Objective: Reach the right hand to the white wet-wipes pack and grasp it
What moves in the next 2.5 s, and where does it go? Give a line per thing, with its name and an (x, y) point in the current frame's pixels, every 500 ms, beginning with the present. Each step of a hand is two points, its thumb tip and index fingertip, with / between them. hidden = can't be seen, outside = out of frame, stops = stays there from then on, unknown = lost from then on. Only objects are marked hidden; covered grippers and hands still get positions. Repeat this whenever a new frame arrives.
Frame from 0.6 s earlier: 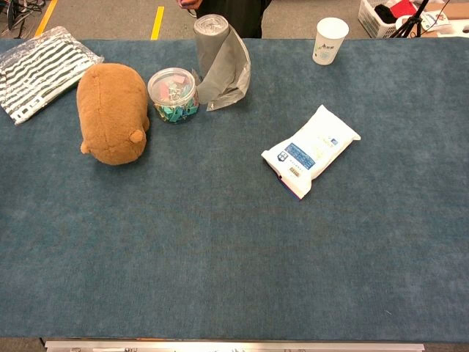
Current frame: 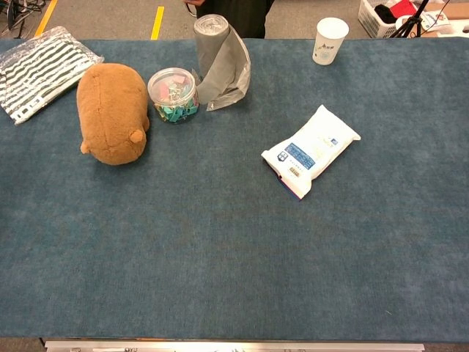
right robot hand: outside (416, 131)/(433, 109) (347, 111)/(373, 124) (303, 84)/(337, 135) (293, 75)/(320, 146) (308, 65)/(325, 150)

